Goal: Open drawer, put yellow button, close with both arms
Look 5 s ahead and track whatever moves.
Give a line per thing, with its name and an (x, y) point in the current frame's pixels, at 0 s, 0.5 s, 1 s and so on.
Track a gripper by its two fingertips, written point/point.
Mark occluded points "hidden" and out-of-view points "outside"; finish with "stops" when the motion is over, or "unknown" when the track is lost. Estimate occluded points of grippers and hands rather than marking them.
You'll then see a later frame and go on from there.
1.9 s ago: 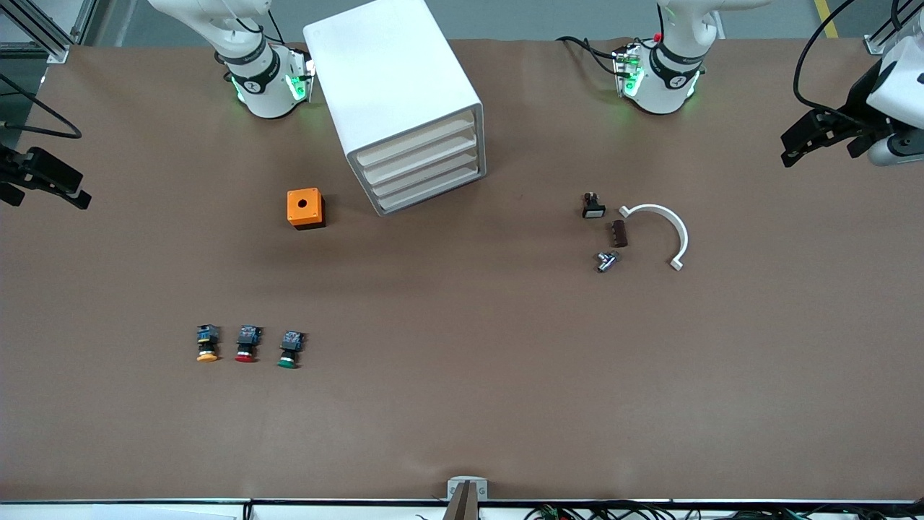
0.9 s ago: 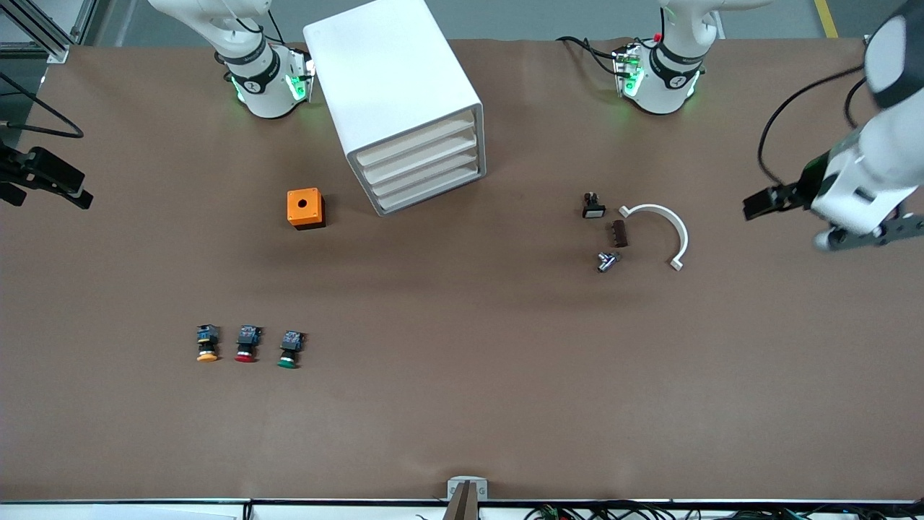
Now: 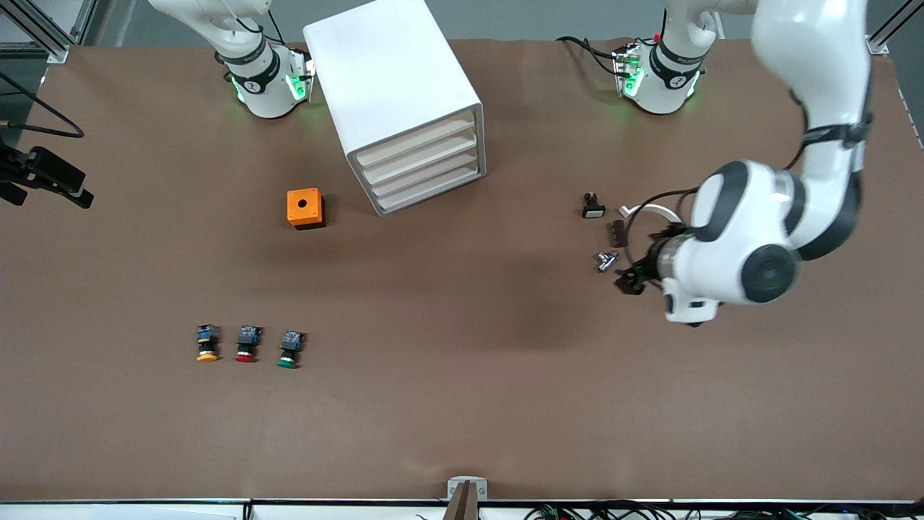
white drawer: (397, 95) (397, 95) (397, 95) (397, 95) (397, 95) (397, 95) (397, 95) (397, 95) (398, 98) (415, 134) (427, 162)
robot's left gripper: (618, 273)/(649, 240) (556, 277)/(573, 239) (522, 262)/(528, 221) (502, 258)/(501, 216) (487, 244)/(477, 208) (454, 203)/(446, 177) (437, 161)/(432, 141) (432, 145)/(429, 130) (432, 141)/(431, 137) (466, 194)/(465, 190) (470, 209)/(470, 192)
robot's right gripper: (26, 200)/(88, 203) (26, 200)/(88, 203) (26, 198)/(88, 202) (30, 194)/(91, 197) (30, 196)/(91, 199) (81, 248)/(135, 251) (121, 305)/(167, 308) (165, 331)/(204, 335) (177, 332)/(214, 335) (184, 329)/(217, 332) (198, 330)/(212, 331)

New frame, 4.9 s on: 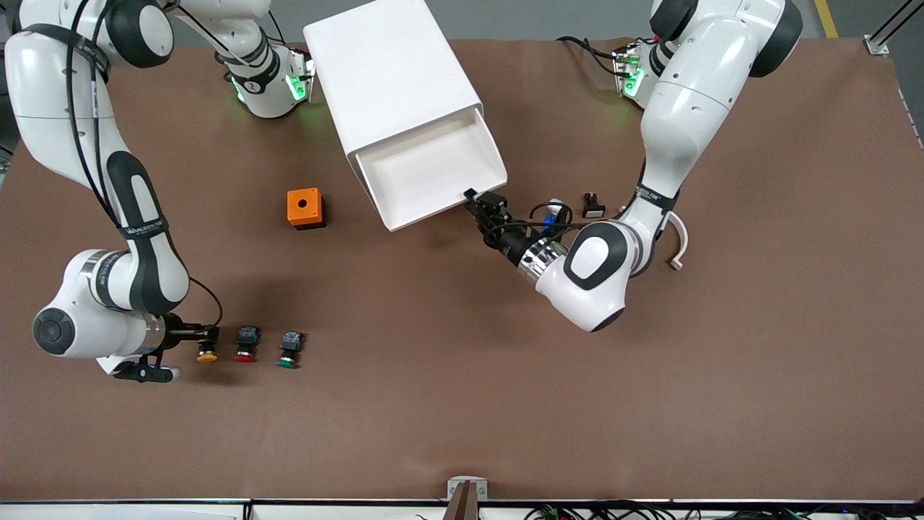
yellow button: (206, 344) (206, 346) (211, 341) (211, 310) (237, 271) (276, 236) (335, 216) (400, 204) (428, 199) stops
robot's left gripper: (467, 202)/(466, 192) (500, 254)/(510, 217) (557, 281)/(569, 240) (604, 294)/(618, 252) (630, 304)/(652, 264) (651, 317)/(680, 281) (659, 314)/(693, 282) (657, 318)/(695, 291) (639, 312)/(678, 288) (588, 304)/(630, 286) (548, 281)/(593, 271)
robot's right gripper: (195, 330)/(214, 331) (201, 331)/(214, 332) (207, 327)/(220, 328) (211, 293)/(224, 296) (221, 249)/(234, 256) (285, 210)/(298, 220) (350, 189)/(361, 202) (419, 187)/(426, 201) (444, 182)/(449, 196) (442, 176)/(450, 200) (377, 179)/(396, 221)

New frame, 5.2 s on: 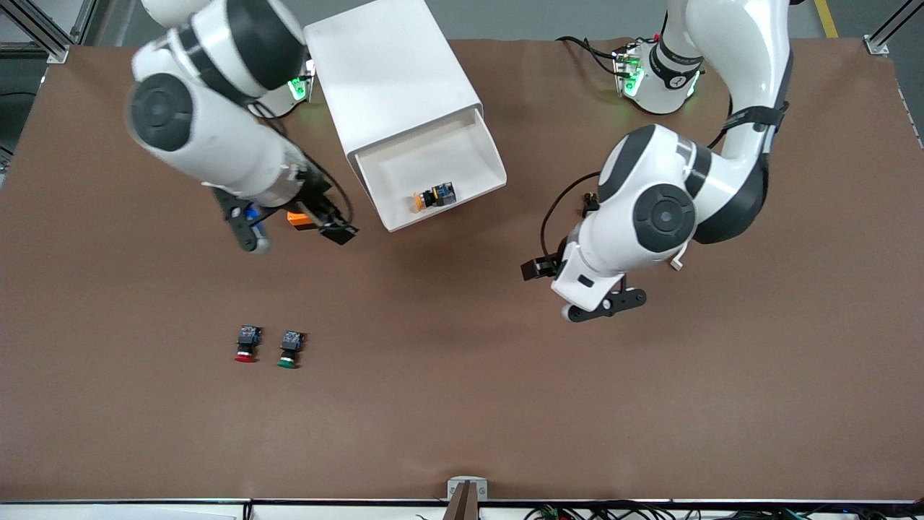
yellow button: (435, 196) (435, 196) (435, 196) (433, 192) hidden hidden (406, 140) stops
white drawer: (427, 162) (427, 162) (427, 162) (420, 148) (406, 115) (397, 95) stops
robot's left gripper: (531, 273)/(576, 262) (477, 253)/(518, 236) (446, 228)/(485, 212) (428, 209)/(467, 192) (405, 174)/(442, 157) (401, 164)/(438, 146) (454, 235)/(488, 210) (554, 291)/(592, 260) (668, 276)/(711, 244) (764, 242)/(816, 218) (787, 188)/(848, 176)
robot's right gripper: (327, 190)/(352, 230) (218, 212)/(255, 240) (125, 218)/(176, 231) (56, 201)/(112, 205) (66, 194)/(122, 197) stops

